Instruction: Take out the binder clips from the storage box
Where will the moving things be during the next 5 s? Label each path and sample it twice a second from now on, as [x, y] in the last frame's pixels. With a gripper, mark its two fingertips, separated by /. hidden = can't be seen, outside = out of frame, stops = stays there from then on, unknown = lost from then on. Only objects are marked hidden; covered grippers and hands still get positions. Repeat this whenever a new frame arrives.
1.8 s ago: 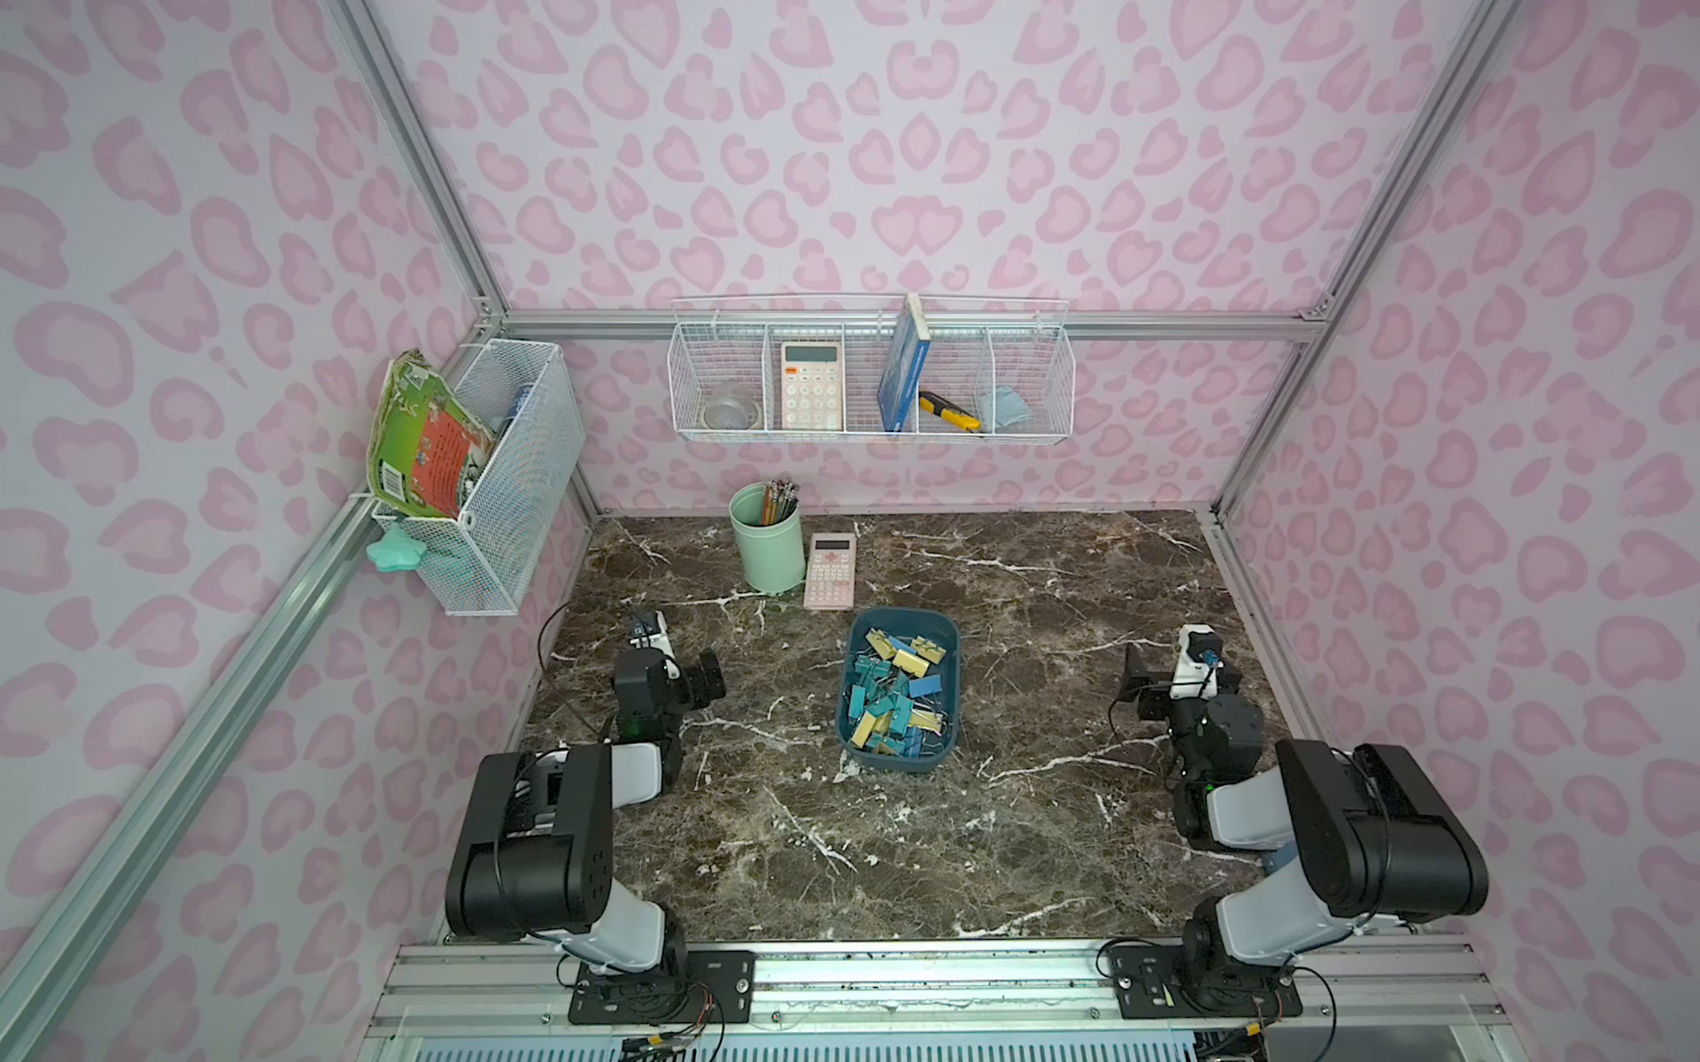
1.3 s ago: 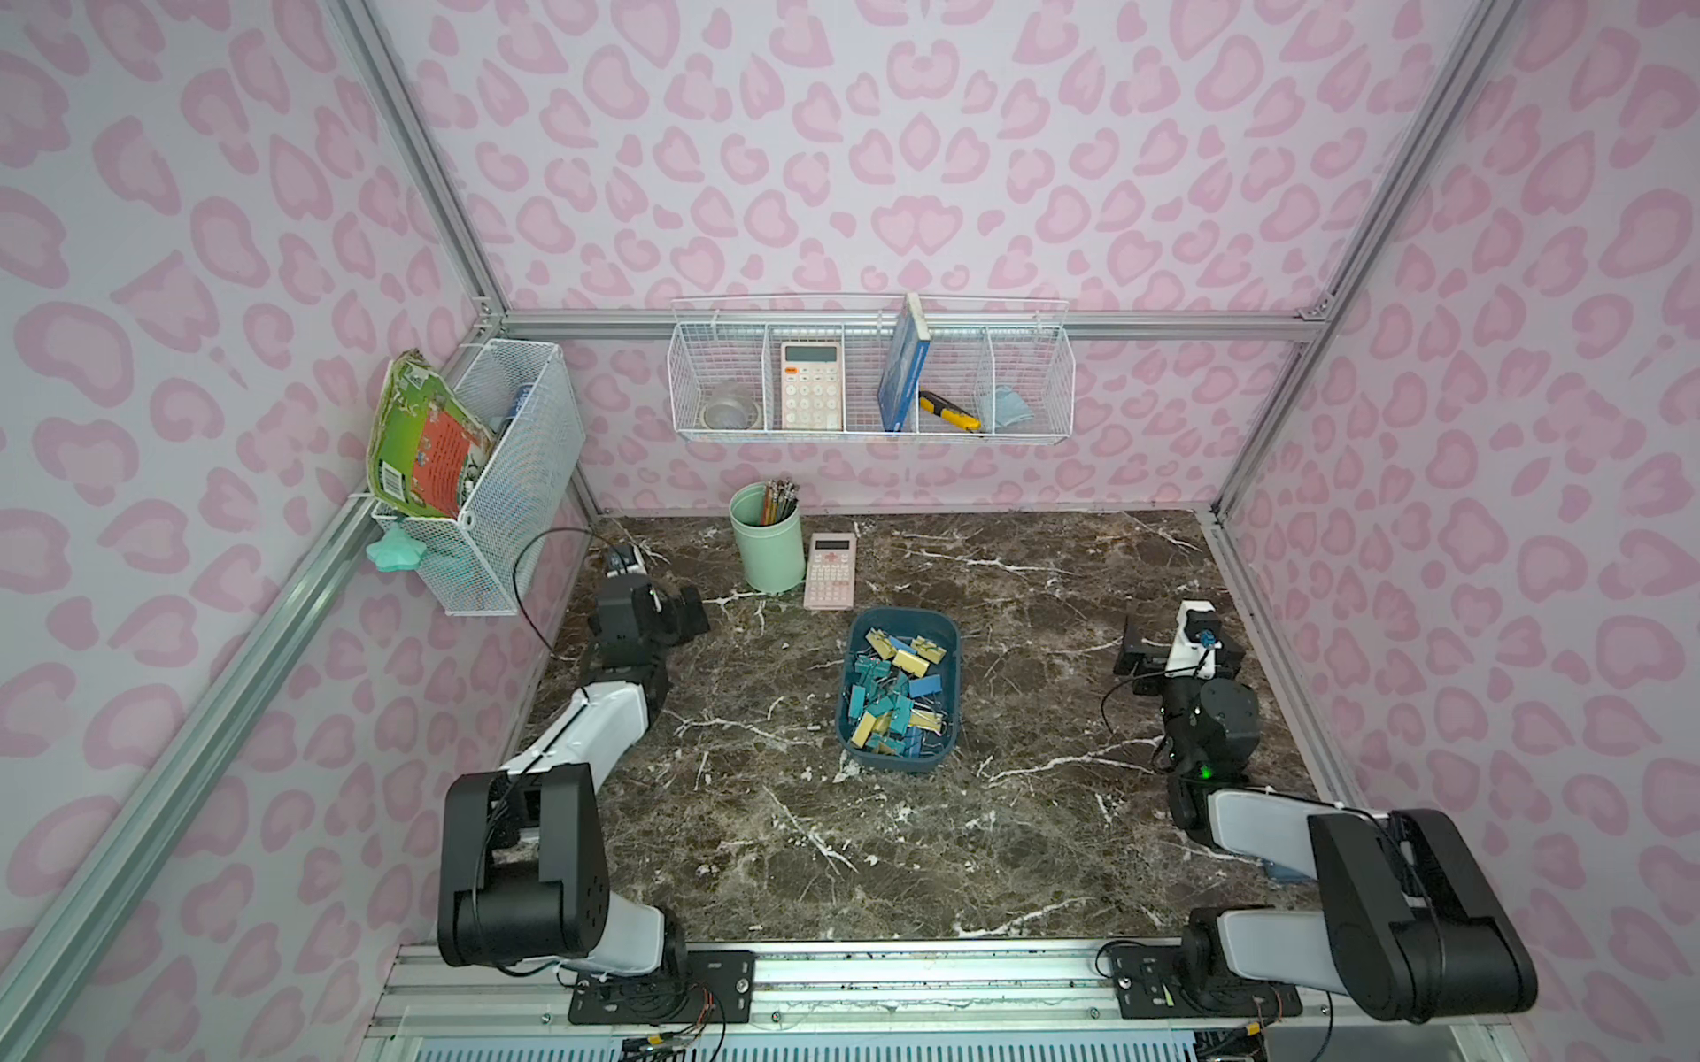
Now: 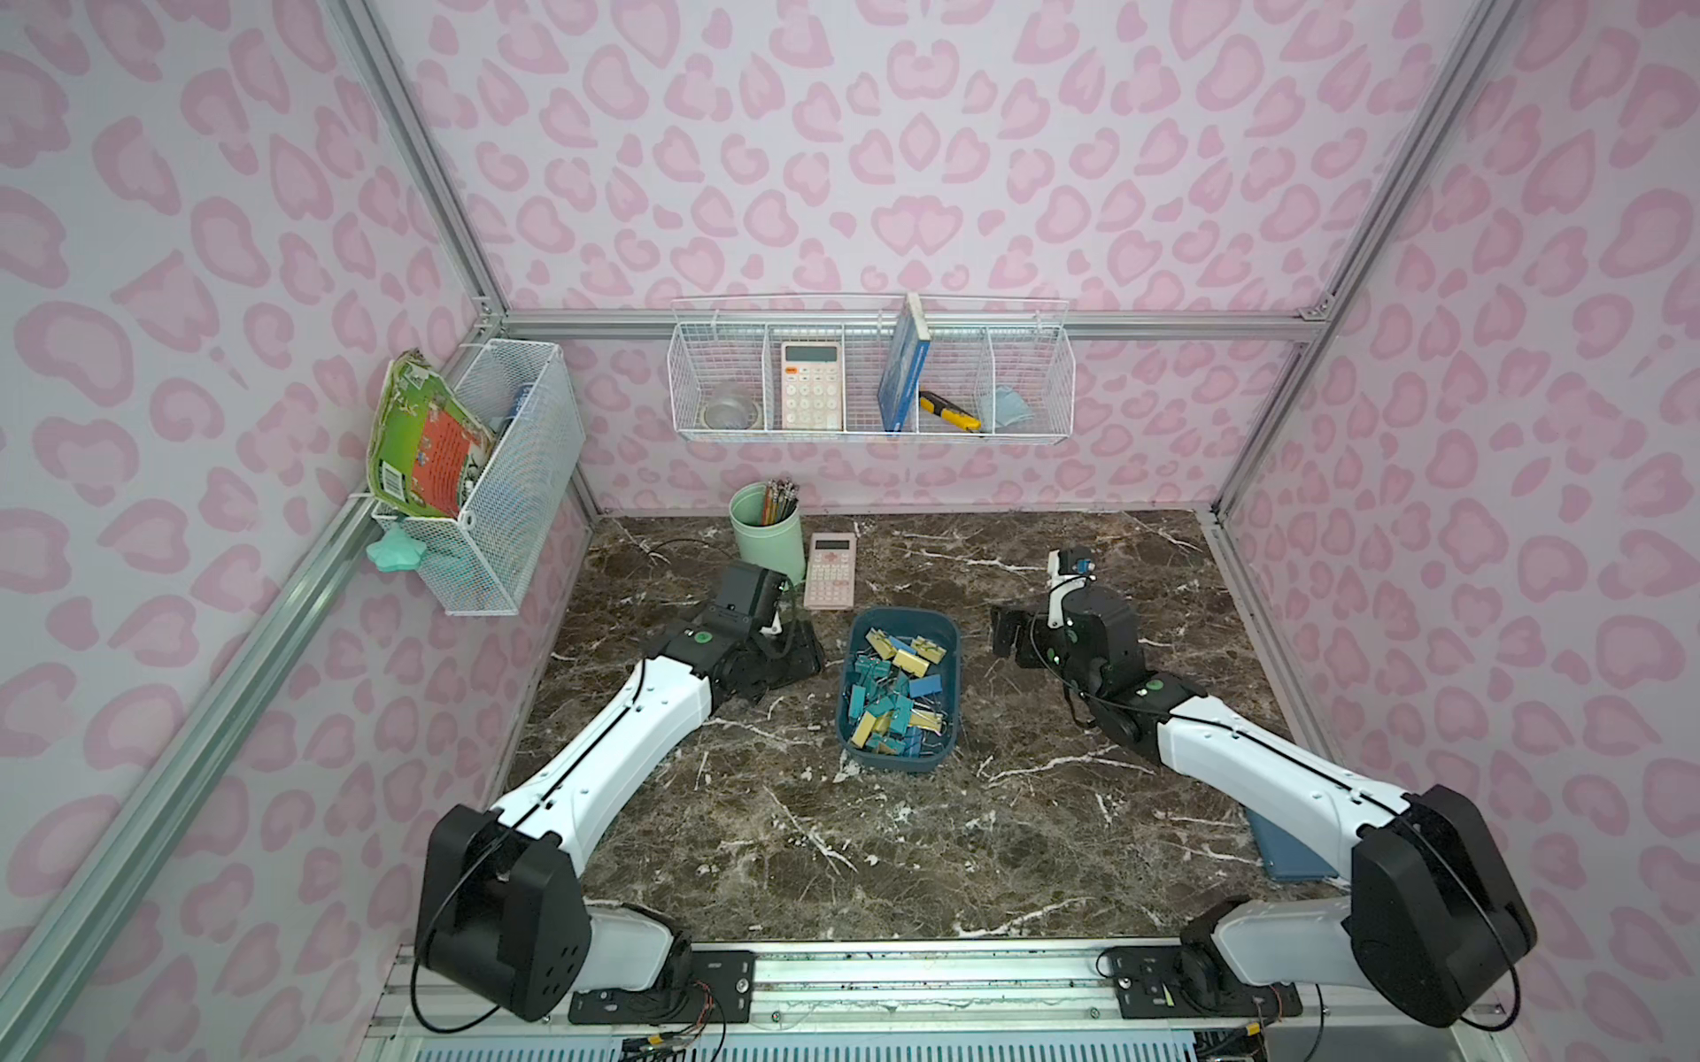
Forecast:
yellow binder clip: [882, 643] [882, 643] [881, 644] [869, 643] [809, 660] [747, 705] stops
teal binder clip: [874, 669] [874, 669] [874, 669] [874, 669] [874, 669] [874, 669] [873, 671] [869, 674] [875, 657] [952, 680] [1010, 703]
robot's left gripper: [786, 669]/[824, 654] [863, 641]/[879, 633] [869, 642]/[881, 634] [872, 627]/[874, 625] [790, 643]/[792, 641] [736, 701]/[738, 699] [729, 709]/[746, 691] [701, 708]/[742, 666] [703, 691]/[744, 648] [761, 664]/[803, 629] [861, 651]/[896, 625]
robot's right gripper: [995, 608]/[1059, 610] [1014, 630]/[1078, 635] [1018, 634]/[1083, 639] [1002, 632]/[1067, 634] [929, 626]/[991, 616] [888, 629]/[934, 618] [866, 644]/[882, 641] [863, 660]/[864, 660] [871, 632]/[873, 631] [978, 629]/[980, 629] [1019, 695]/[1020, 695]

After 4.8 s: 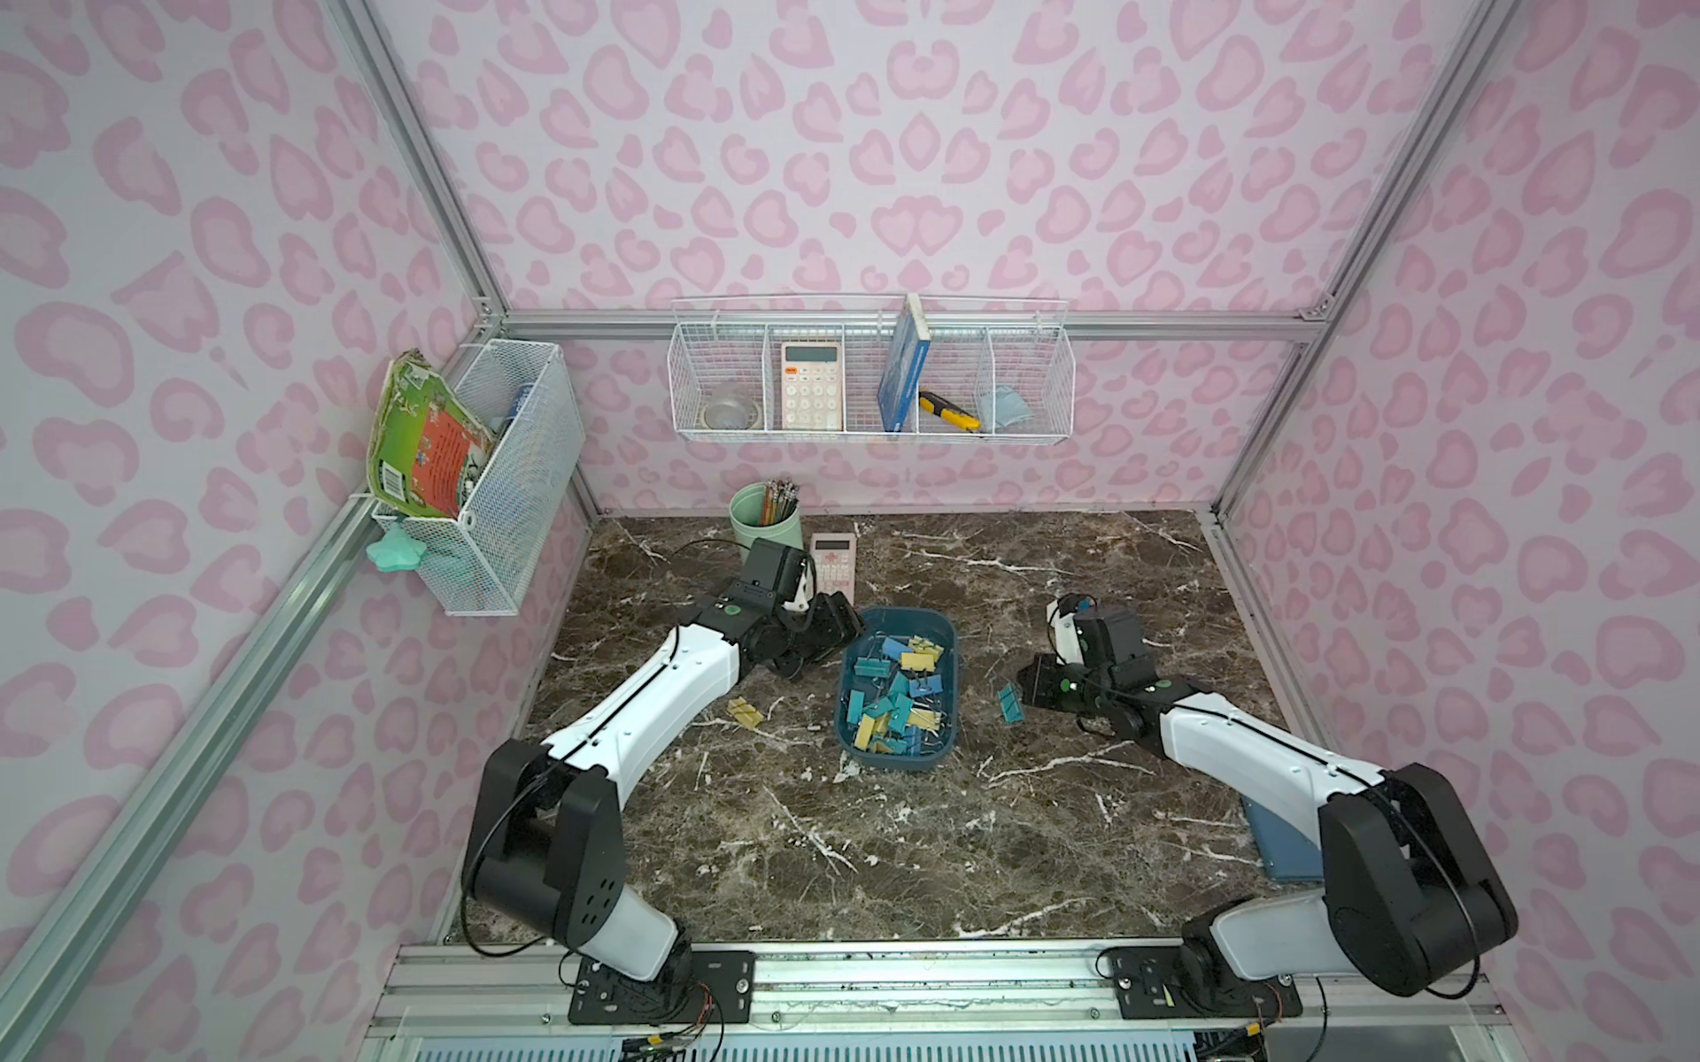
yellow binder clip: [927, 648] [927, 648] [927, 648] [926, 648] [918, 644] [868, 621] [789, 645] [779, 661] stops
yellow binder clip: [916, 661] [916, 661] [916, 661] [914, 661] [899, 662] [871, 677] [871, 677] [871, 677] [871, 677] hidden hidden
robot's left gripper: [827, 655]/[866, 627] [890, 640]/[917, 619] [909, 642]/[926, 626] [914, 651]/[928, 638] [920, 636]/[922, 634] [861, 619]/[862, 617] [771, 650]/[772, 648] [773, 661]/[775, 659] [751, 669]/[776, 639] [686, 681]/[734, 629] [671, 693]/[722, 640]
robot's right gripper: [1018, 677]/[1020, 677] [1019, 677]/[1028, 679] [1033, 655]/[1051, 659] [1041, 655]/[1060, 659] [1034, 647]/[1069, 654] [988, 621]/[1042, 627] [919, 622]/[973, 619] [883, 649]/[938, 639] [855, 683]/[887, 672] [846, 713]/[864, 707] [859, 715]/[861, 715]

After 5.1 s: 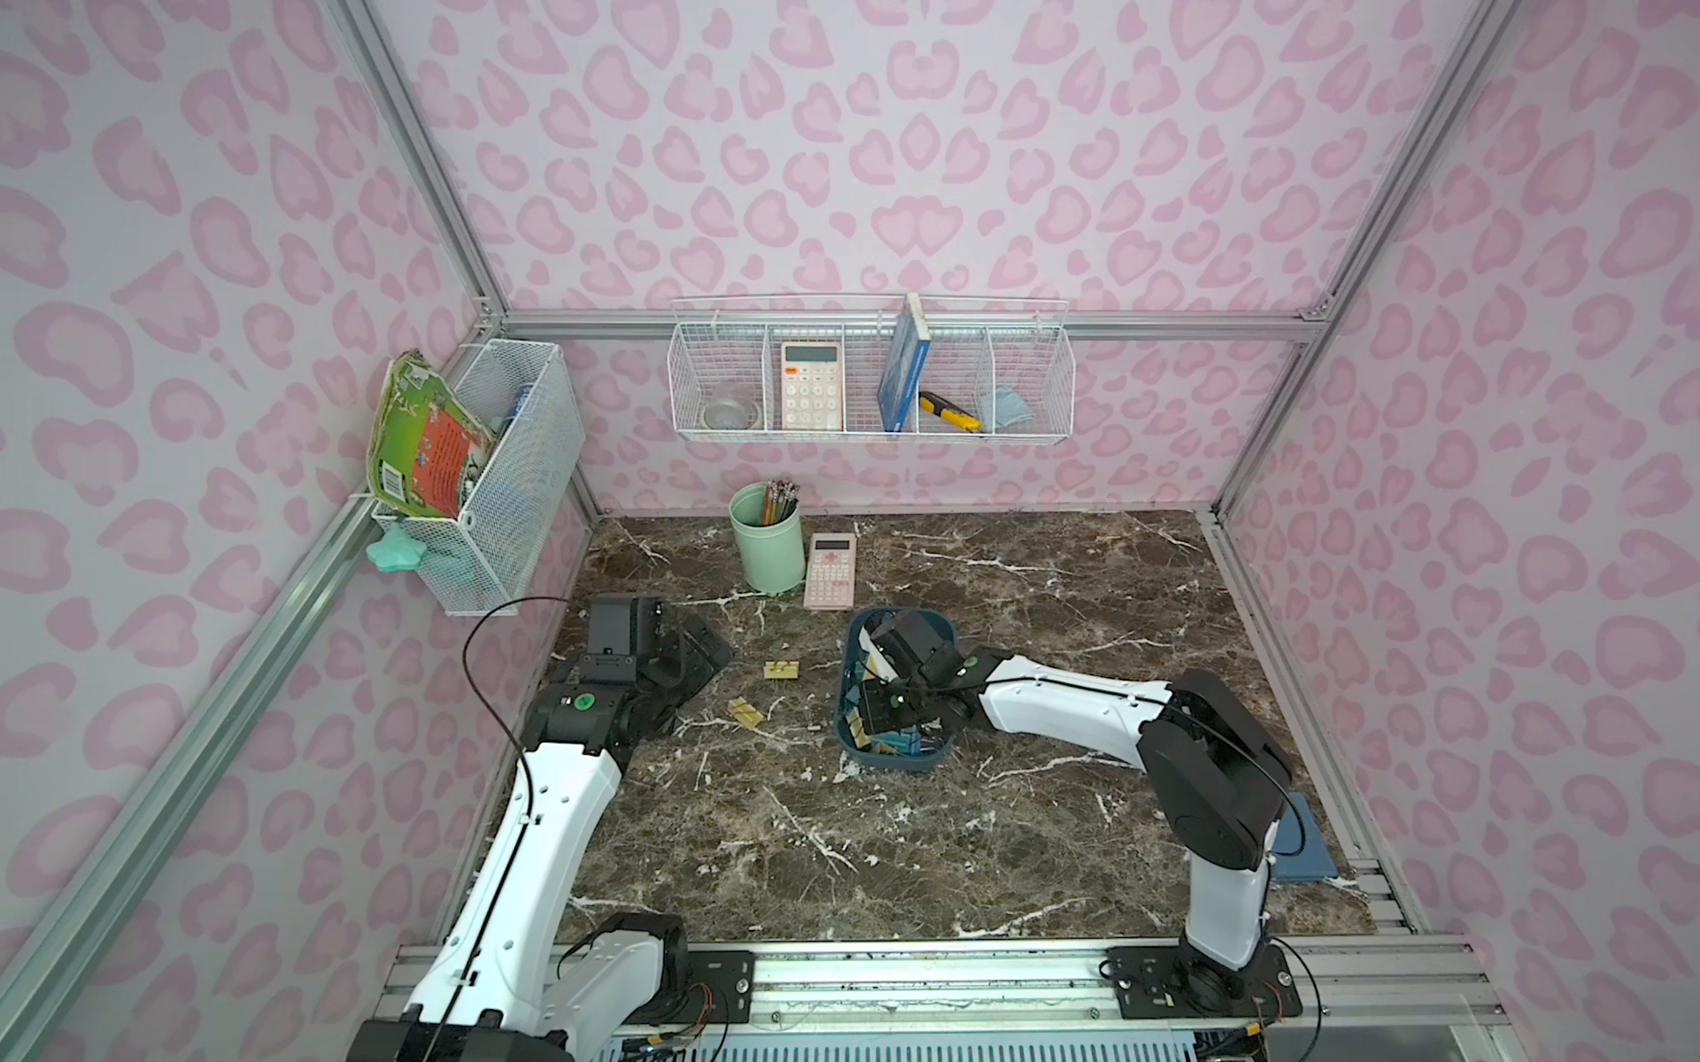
yellow binder clip: [858, 725] [898, 680] [983, 647] [1009, 654] stops
teal binder clip: [855, 704] [866, 706] [866, 706] [866, 706] [866, 706] [866, 706] [866, 706] [865, 702] [830, 681] [729, 727] [701, 759]
robot's left gripper: [671, 693]/[722, 640] [677, 670]/[725, 616] [712, 651]/[760, 601] [753, 641]/[797, 605] [832, 643]/[856, 633] [855, 658]/[874, 655] [856, 668]/[872, 667] [863, 666]/[865, 666] [824, 654]/[826, 654] [705, 710]/[707, 708] [673, 739]/[675, 738]
robot's right gripper: [859, 711]/[861, 711] [903, 661]/[906, 661] [1004, 626]/[1006, 626] [1019, 644]/[1021, 644] [1011, 625]/[1047, 632] [1017, 619]/[1074, 630] [1020, 621]/[1078, 633] [1018, 622]/[1075, 635] [977, 617]/[1033, 624] [936, 613]/[991, 615] [934, 613]/[989, 615]

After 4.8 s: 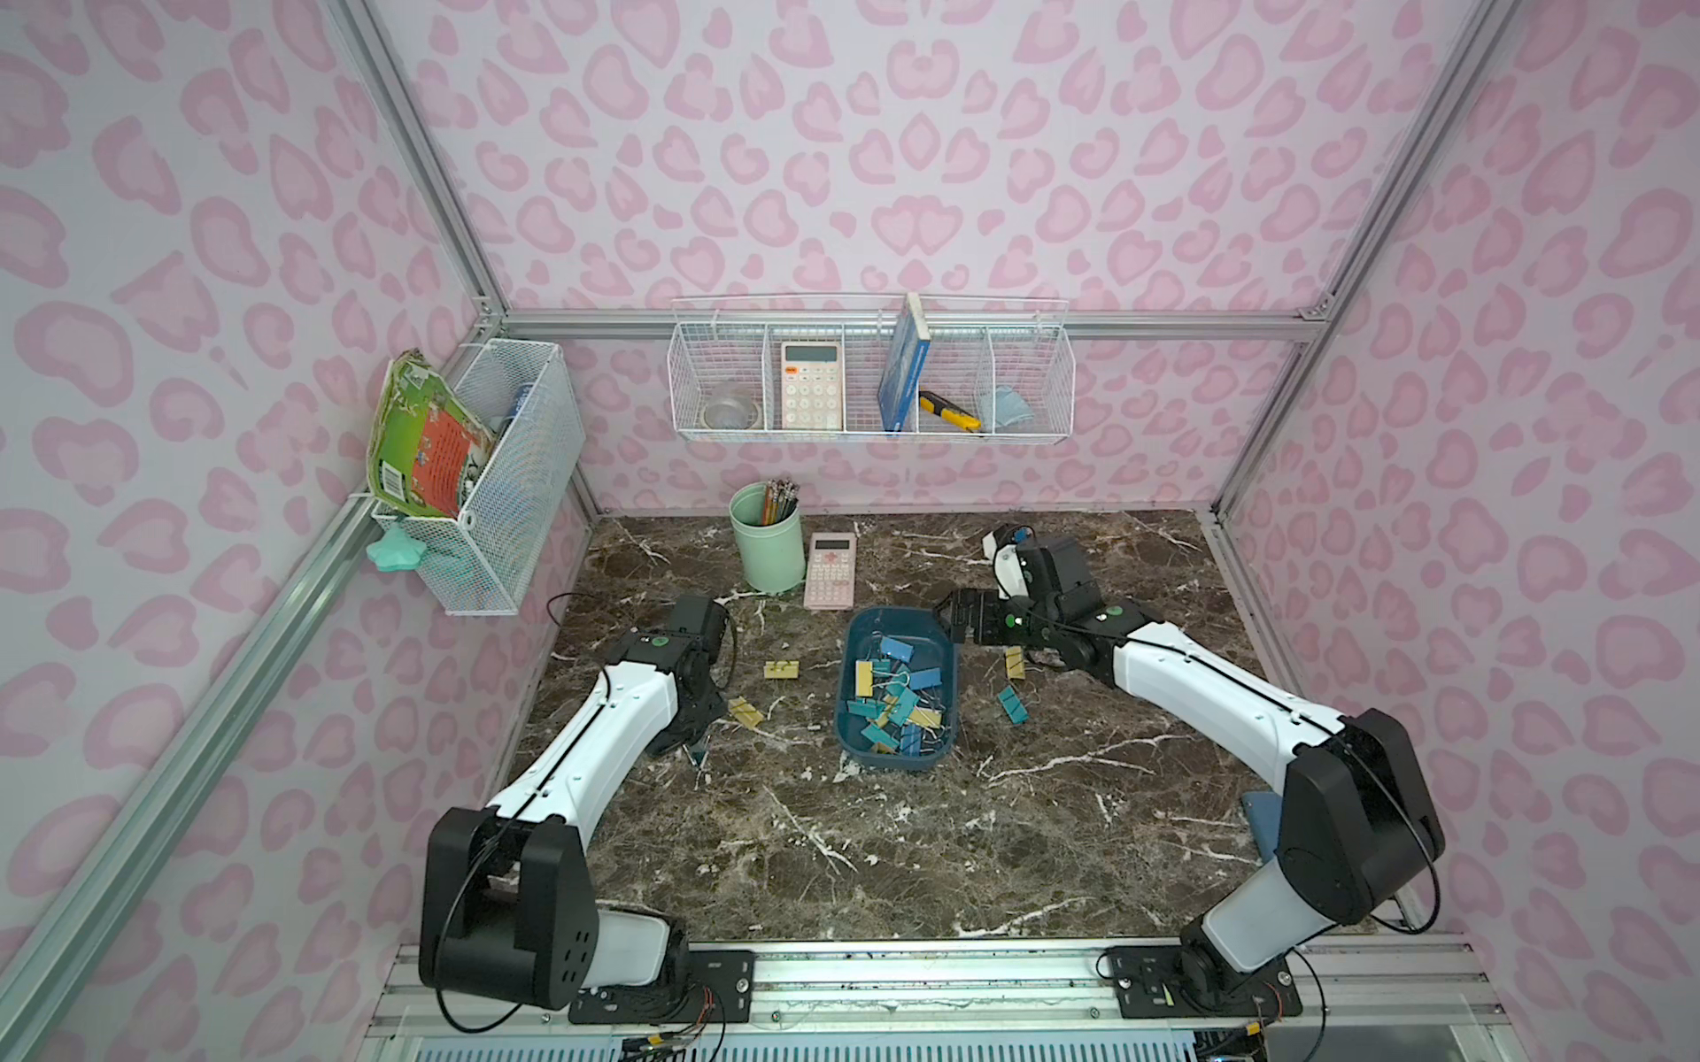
yellow binder clip: [863, 680] [863, 680] [863, 680] [863, 680] [861, 680] [861, 673] [912, 638] [1032, 629] [1071, 669] [1066, 667] hidden
robot's left gripper: [675, 732]/[678, 730] [679, 747]/[686, 744] [668, 730]/[712, 700] [674, 701]/[736, 656] [678, 695]/[740, 650] [678, 696]/[740, 651] [693, 682]/[754, 639] [718, 659]/[780, 621] [725, 651]/[788, 616] [723, 654]/[785, 618] [730, 663]/[793, 629]
robot's right gripper: [934, 613]/[988, 615] [916, 631]/[971, 628] [886, 669]/[923, 662] [889, 674]/[913, 670] [879, 677]/[903, 673] [886, 670]/[888, 669] [929, 635]/[931, 635] [1057, 635]/[1060, 635] [1099, 679]/[1101, 680] [1069, 646]/[1095, 659] [940, 659]/[965, 660]

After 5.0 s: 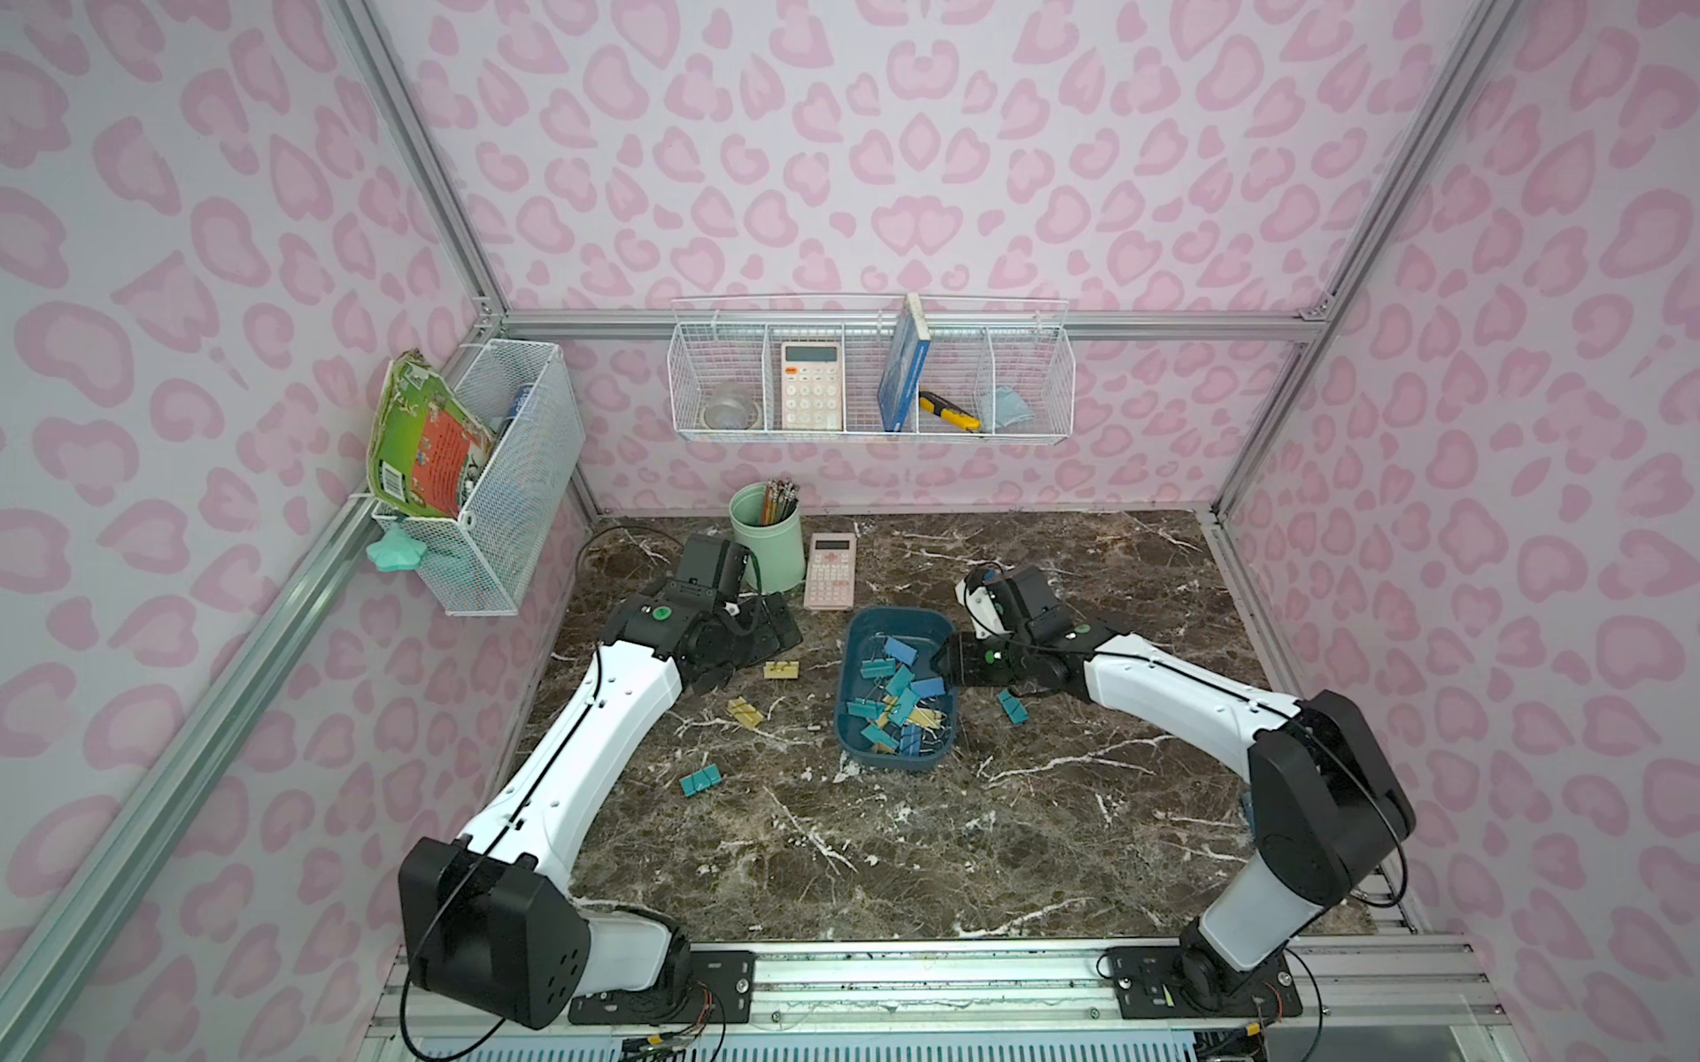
yellow binder clip: [892, 706] [890, 709] [879, 704] [890, 653] [990, 642] [1048, 712] [1015, 758] [1004, 766] stops
robot's left gripper: [729, 664]/[792, 630] [713, 683]/[779, 650] [705, 690]/[772, 658] [710, 681]/[777, 649] [738, 655]/[803, 626] [771, 632]/[834, 608] [777, 630]/[840, 607] [803, 645]/[853, 625] [826, 677]/[876, 660] [789, 693]/[854, 672] [767, 701]/[835, 680]
robot's right gripper: [932, 663]/[957, 664] [885, 702]/[905, 703] [890, 700]/[892, 700] [901, 655]/[902, 655] [997, 631]/[999, 631] [1069, 717]/[1071, 718] [1024, 766]/[1025, 767] [1009, 729]/[1041, 737] [968, 689]/[998, 690] [914, 709]/[933, 707] [912, 735]/[921, 734]

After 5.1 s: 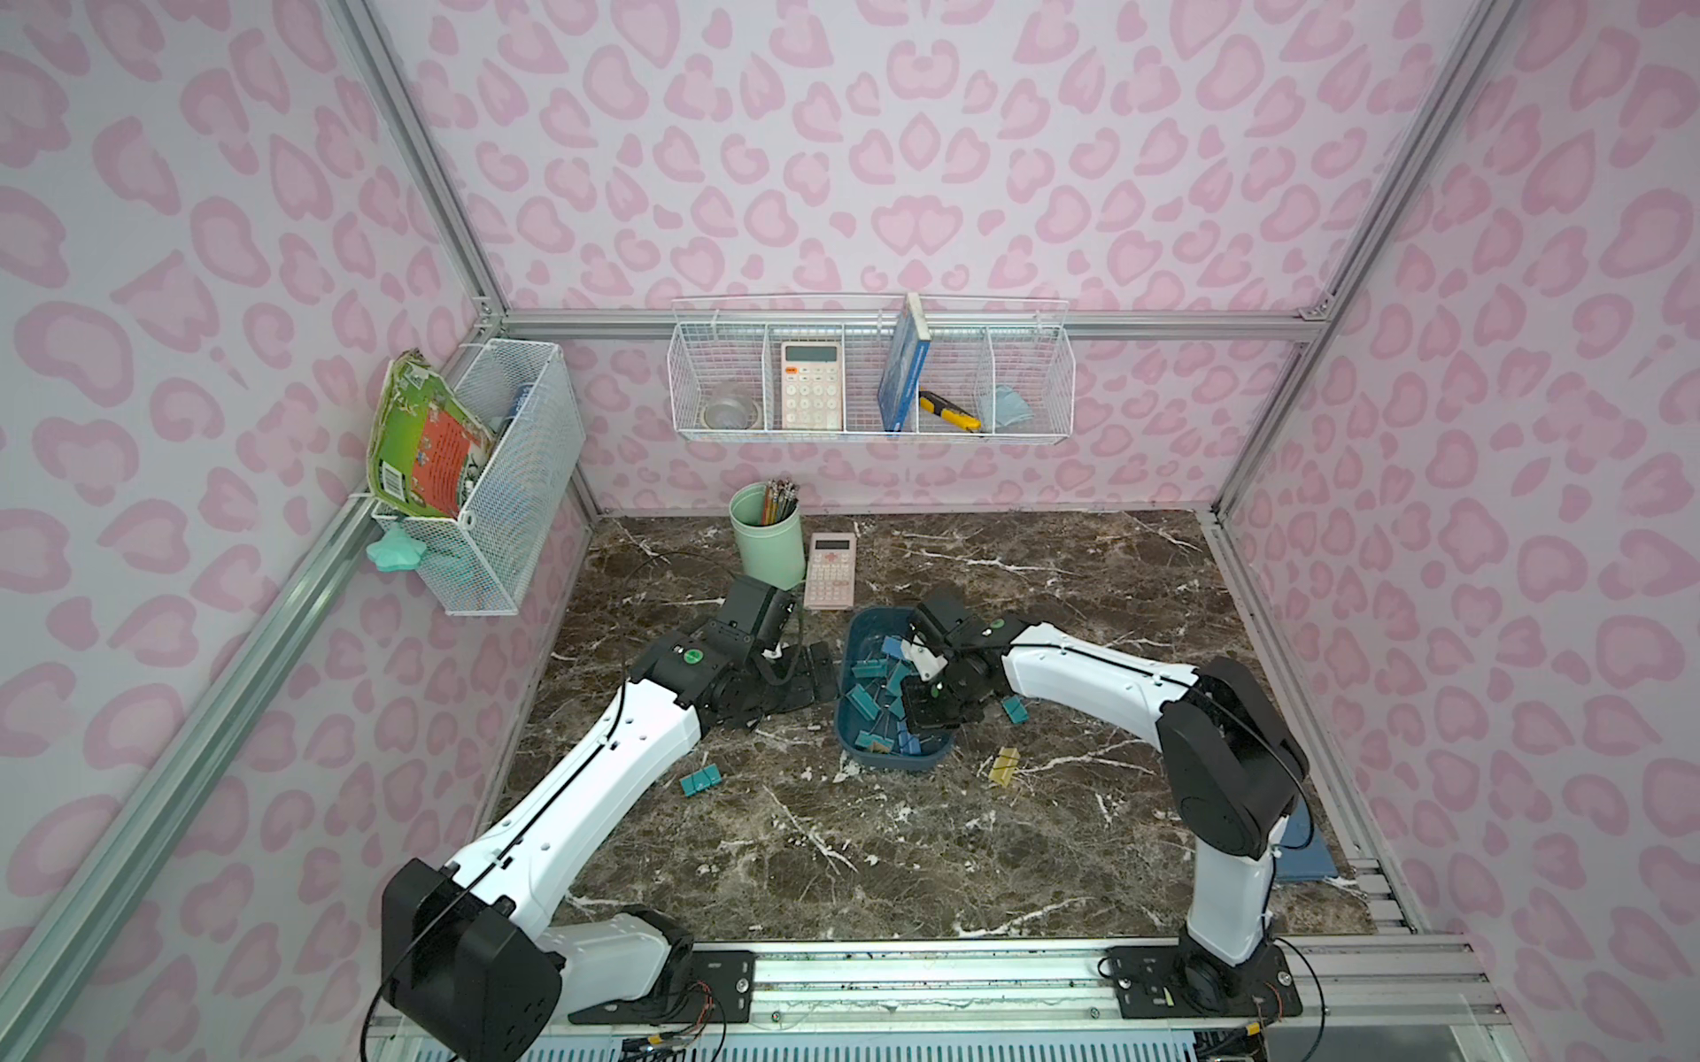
blue binder clip: [906, 738] [930, 677] [1040, 724] [1055, 765] stops
robot's left gripper: [766, 701]/[835, 680] [772, 695]/[840, 674] [799, 676]/[864, 657] [820, 664]/[879, 648] [842, 675]/[879, 667] [876, 689]/[896, 683] [912, 707]/[924, 701] [912, 711]/[921, 705] [920, 707]/[930, 701] [923, 710]/[928, 707] [910, 689]/[912, 688]
robot's right gripper: [911, 728]/[912, 728] [939, 665]/[941, 665] [1056, 720]/[1058, 720] [1061, 758]/[1076, 765] [1043, 693]/[1101, 714] [1028, 679]/[1088, 695] [1028, 671]/[1088, 685] [1032, 674]/[1093, 687] [1031, 679]/[1092, 692] [1030, 681]/[1090, 694] [1014, 675]/[1074, 685]

